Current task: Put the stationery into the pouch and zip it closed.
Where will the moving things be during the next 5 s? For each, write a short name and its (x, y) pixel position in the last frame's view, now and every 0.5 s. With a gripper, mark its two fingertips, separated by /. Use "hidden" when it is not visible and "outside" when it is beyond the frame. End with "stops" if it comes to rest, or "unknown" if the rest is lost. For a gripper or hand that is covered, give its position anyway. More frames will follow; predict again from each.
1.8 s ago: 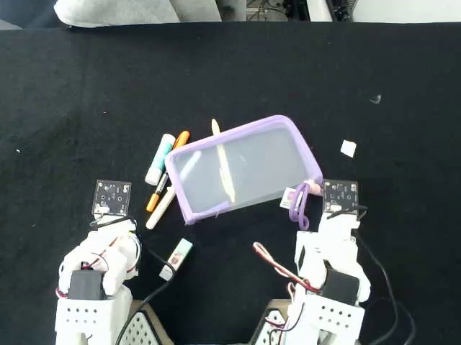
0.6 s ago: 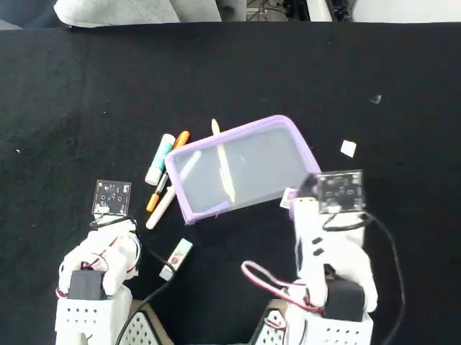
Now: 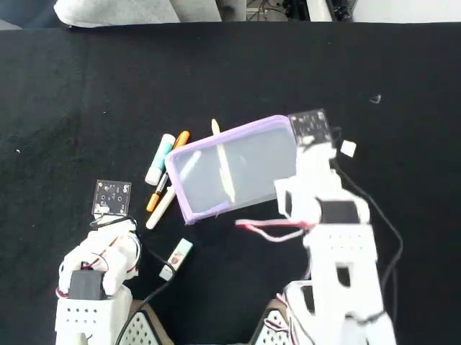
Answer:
purple mesh zipper pouch: (242, 168) (242, 168) (231, 164) (218, 160) (203, 155) (185, 149) (168, 143) (149, 144) (132, 152) (128, 149) (126, 147)
teal and white glue stick: (160, 160) (160, 160) (157, 158) (152, 157) (148, 156) (142, 154) (136, 153) (133, 152) (133, 152) hidden hidden
left gripper: (114, 219)/(118, 219) (114, 219)/(118, 219) (114, 219)/(118, 219) (114, 219)/(118, 219) (114, 216)/(119, 216) (116, 201)/(122, 201) (118, 186)/(124, 185) (135, 178)/(152, 185) (161, 174)/(196, 199) (131, 153)/(164, 176) (127, 151)/(159, 170)
right gripper: (301, 165)/(337, 155) (298, 182)/(326, 175) (292, 177)/(314, 173) (287, 168)/(302, 164) (276, 157)/(285, 154) (243, 144)/(253, 139) (210, 130)/(220, 124) (178, 127)/(189, 119) (151, 139)/(164, 129) (144, 143)/(156, 133) (148, 141)/(160, 131)

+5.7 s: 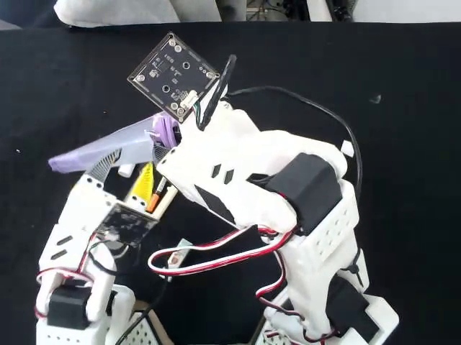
purple mesh zipper pouch: (122, 145) (117, 137) (124, 164) (127, 159) (132, 155) (142, 148) (152, 142) (164, 138) (176, 138) (189, 138) (189, 146)
teal and white glue stick: (135, 152) (135, 152) hidden hidden hidden hidden hidden (148, 158) stops
left gripper: (121, 149)/(151, 162) (107, 136)/(136, 147) (117, 149)/(135, 168) (121, 166)/(139, 186) (124, 177)/(143, 198) (128, 165)/(148, 184) (131, 152)/(154, 169) (131, 143)/(155, 161) (124, 138)/(151, 161) (118, 133)/(146, 162) (85, 133)/(118, 159)
right gripper: (153, 138)/(166, 128) (156, 160)/(169, 149) (167, 178)/(178, 168) (170, 164)/(182, 155) (173, 154)/(184, 144) (171, 153)/(183, 143) (170, 153)/(183, 142) (171, 156)/(184, 144) (176, 164)/(188, 153) (182, 172)/(192, 162) (188, 184)/(199, 176)

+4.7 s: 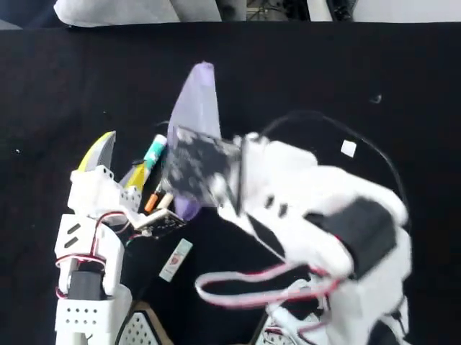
purple mesh zipper pouch: (194, 138) (200, 153) (242, 176) (246, 196) (219, 188) (207, 179) (197, 175) (210, 175) (226, 176) (215, 176) (215, 177)
white pen: (174, 190) (175, 191) (180, 194) stops
left gripper: (115, 131)/(144, 162) (77, 133)/(111, 159) (74, 133)/(114, 157) (88, 132)/(135, 153) (92, 137)/(143, 159) (111, 161)/(174, 184) (134, 173)/(196, 200) (148, 166)/(206, 194) (164, 159)/(217, 188) (168, 165)/(219, 199) (161, 167)/(209, 196)
right gripper: (184, 175)/(193, 165) (211, 170)/(224, 163) (265, 116)/(283, 106) (200, 92)/(220, 80) (167, 102)/(185, 89) (171, 80)/(190, 73) (167, 81)/(186, 74) (174, 92)/(192, 83) (181, 105)/(200, 93) (161, 121)/(181, 109) (168, 122)/(189, 112)

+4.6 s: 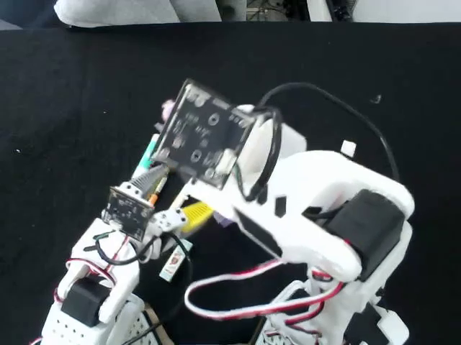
purple mesh zipper pouch: (212, 176) (215, 178) (219, 179) (222, 167) (216, 146) (236, 153) (257, 172) (255, 201) (264, 209) (246, 208) (191, 167)
left gripper: (169, 166)/(219, 201) (159, 167)/(206, 195) (150, 167)/(193, 188) (138, 163)/(184, 183) (138, 163)/(184, 184) (129, 161)/(175, 180) (120, 157)/(166, 174) (128, 153)/(174, 171) (160, 165)/(200, 192) (154, 183)/(194, 211) (149, 194)/(189, 223)
right gripper: (156, 125)/(176, 112) (171, 121)/(193, 112) (186, 117)/(209, 111) (211, 85)/(238, 85) (213, 54)/(244, 58) (235, 66)/(271, 73) (255, 88)/(295, 97) (241, 115)/(280, 119) (220, 145)/(255, 143) (210, 134)/(245, 133) (180, 94)/(211, 93)

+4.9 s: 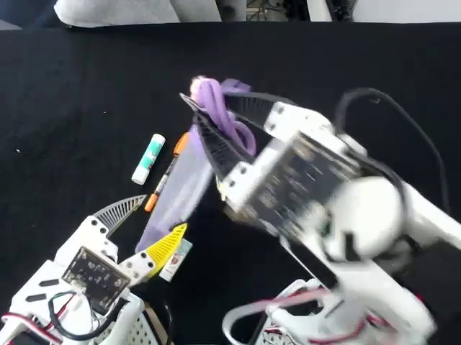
purple mesh zipper pouch: (191, 165) (194, 176) (197, 186) (203, 190) (202, 187) (201, 184) (192, 178) (186, 183) (179, 188) (176, 184) (175, 181)
left gripper: (147, 195)/(187, 224) (155, 193)/(195, 223) (164, 192)/(204, 222) (173, 187)/(213, 216) (177, 183)/(214, 207) (180, 178)/(215, 198) (174, 179)/(195, 186) (169, 181)/(189, 188) (162, 185)/(181, 193) (156, 184)/(177, 191) (153, 184)/(174, 190)
right gripper: (181, 94)/(212, 93) (179, 94)/(209, 92) (177, 93)/(207, 91) (177, 94)/(206, 92) (178, 96)/(208, 94) (179, 99)/(209, 97) (207, 92)/(232, 86) (259, 80)/(273, 70) (286, 83)/(296, 75) (315, 93)/(332, 85) (323, 94)/(351, 84)

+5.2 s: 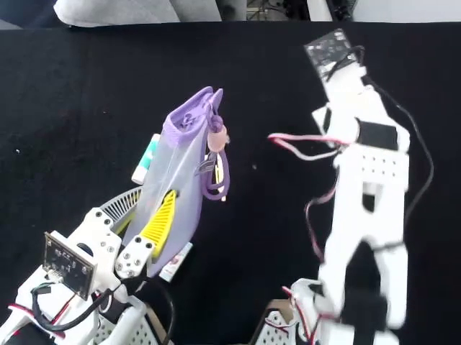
purple mesh zipper pouch: (175, 181) (175, 181) (175, 181) (175, 181) (176, 183) (178, 188) (180, 191) (182, 192) (179, 188) (176, 183) (196, 151)
left gripper: (153, 184)/(174, 190) (153, 184)/(174, 190) (153, 184)/(174, 190) (153, 184)/(174, 190) (154, 184)/(175, 191) (159, 184)/(180, 192) (162, 185)/(182, 192) (163, 184)/(184, 192) (160, 185)/(181, 192) (153, 184)/(174, 190) (174, 156)/(195, 161)
right gripper: (322, 92)/(354, 81) (279, 109)/(309, 92) (237, 126)/(264, 102) (200, 138)/(225, 109) (202, 137)/(220, 118) (218, 130)/(233, 113) (243, 116)/(256, 101) (256, 108)/(269, 96) (266, 101)/(280, 89) (277, 101)/(330, 75) (282, 123)/(337, 99)

